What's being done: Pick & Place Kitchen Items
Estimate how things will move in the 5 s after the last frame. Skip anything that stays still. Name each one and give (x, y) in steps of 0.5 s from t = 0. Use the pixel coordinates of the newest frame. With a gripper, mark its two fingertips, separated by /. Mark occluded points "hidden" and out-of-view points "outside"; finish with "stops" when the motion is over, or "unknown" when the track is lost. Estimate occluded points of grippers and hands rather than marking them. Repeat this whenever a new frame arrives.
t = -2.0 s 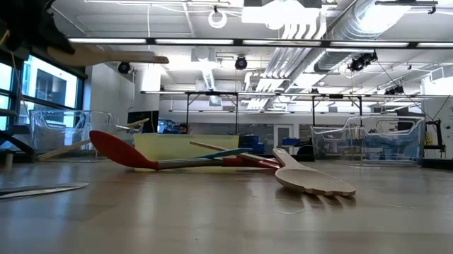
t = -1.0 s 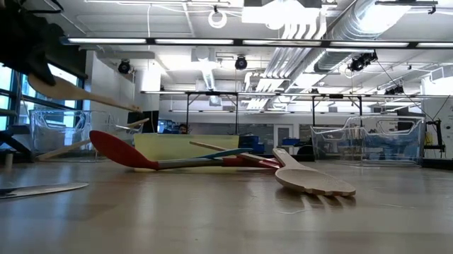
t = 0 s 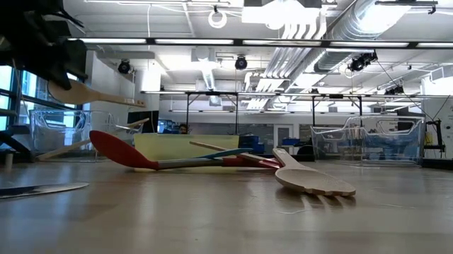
wooden spoon: (91, 95) (94, 108) (98, 119) (103, 125) (93, 113) (105, 131) (102, 133) (99, 135) (96, 137) stops
wooden spatula: (91, 140) (91, 140) (91, 140) (93, 140) (92, 119) (91, 137) (88, 138) (86, 139) stops
clear plastic bin: (84, 136) (84, 136) (84, 136) (85, 136) (75, 129) (79, 135) (78, 135) (77, 135) stops
robot's left gripper: (69, 89)/(69, 89) (71, 97)/(71, 97) (80, 123)/(80, 123) (77, 133)/(77, 133) (71, 138)/(74, 139) (78, 134)/(82, 135) (83, 133)/(86, 134) (82, 132)/(88, 134) (79, 122)/(90, 126) (93, 92)/(102, 90) (141, 67)/(150, 64)
robot's right gripper: outside outside outside outside outside outside outside outside outside outside (259, 2)/(265, 34)

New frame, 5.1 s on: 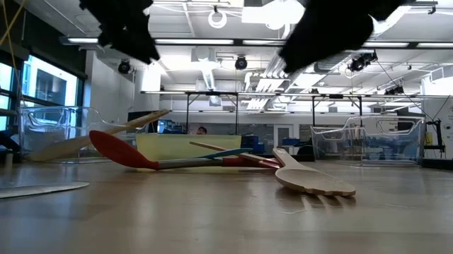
robot's left gripper: (152, 63)/(160, 59) (163, 39)/(165, 18) outside outside outside outside outside outside outside outside outside
robot's right gripper: (278, 55)/(283, 69) (300, 100)/(295, 92) (281, 110)/(275, 96) (284, 115)/(270, 109) (318, 107)/(288, 106) (354, 102)/(308, 105) (372, 101)/(318, 108) (391, 99)/(326, 106) (395, 94)/(327, 103) stops

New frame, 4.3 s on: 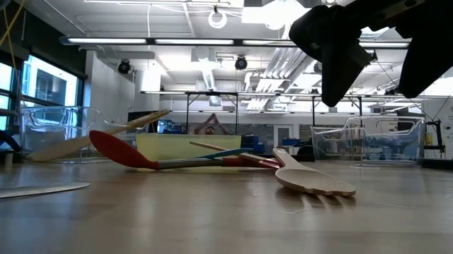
knife with pale handle: (35, 190) (38, 190) (41, 189) (44, 188) (50, 99) (55, 27) hidden hidden hidden hidden hidden
robot's left gripper: outside outside outside outside outside (126, 9)/(131, 6) outside outside outside outside outside
robot's right gripper: (396, 94)/(328, 103) (398, 93)/(329, 102) (397, 92)/(328, 101) (397, 92)/(328, 101) (393, 65)/(318, 82) outside outside outside outside outside outside

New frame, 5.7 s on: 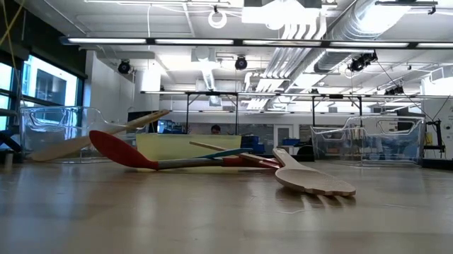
knife with pale handle: hidden hidden hidden hidden hidden (322, 38) (342, 57) (372, 87) (380, 106) (380, 125) (379, 148)
robot's left gripper: outside outside outside outside outside (150, 1)/(155, 1) (147, 8)/(152, 9) (144, 19)/(148, 24) stops
robot's right gripper: outside outside outside outside outside (326, 39)/(329, 38) (358, 64)/(362, 62) (389, 91)/(393, 89) (381, 102)/(385, 100) (389, 123)/(393, 122) (384, 126)/(394, 122)

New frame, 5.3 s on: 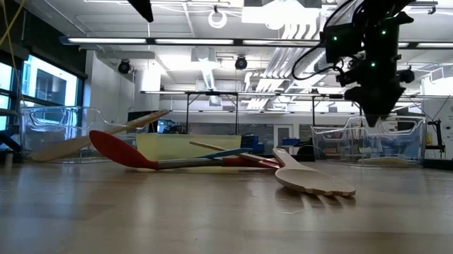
robot's left gripper: (147, 19)/(152, 23) (148, 18)/(154, 22) (150, 18)/(156, 21) (149, 19)/(156, 21) (140, 25)/(146, 29) (135, 38)/(139, 46) stops
robot's right gripper: (374, 125)/(385, 118) (346, 88)/(356, 80) (304, 27)/(305, 46) (289, 89)/(303, 101) (277, 106)/(293, 117) (278, 127)/(296, 136) (274, 138)/(293, 145) (270, 137)/(289, 145) (271, 138)/(290, 146) (271, 143)/(290, 150) (268, 153)/(287, 159)

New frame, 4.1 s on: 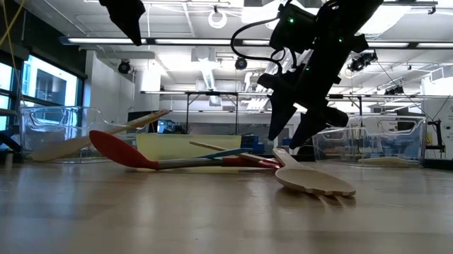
wooden fork: (310, 176) (310, 176) (311, 176) (382, 172) (386, 159) (387, 146) (381, 121) (363, 79) (345, 37) (325, 27) (305, 22)
robot's left gripper: (135, 38)/(140, 46) (136, 38)/(141, 46) (137, 38)/(141, 46) (137, 38)/(141, 46) (137, 38)/(141, 46) (136, 39)/(140, 47) (136, 42)/(138, 49) (191, 27)/(188, 20) outside outside outside
robot's right gripper: (271, 138)/(289, 145) (270, 144)/(289, 152) (268, 153)/(287, 159) (274, 155)/(282, 158) (277, 156)/(278, 156) (275, 153)/(276, 153) (269, 109)/(270, 109) outside outside outside outside

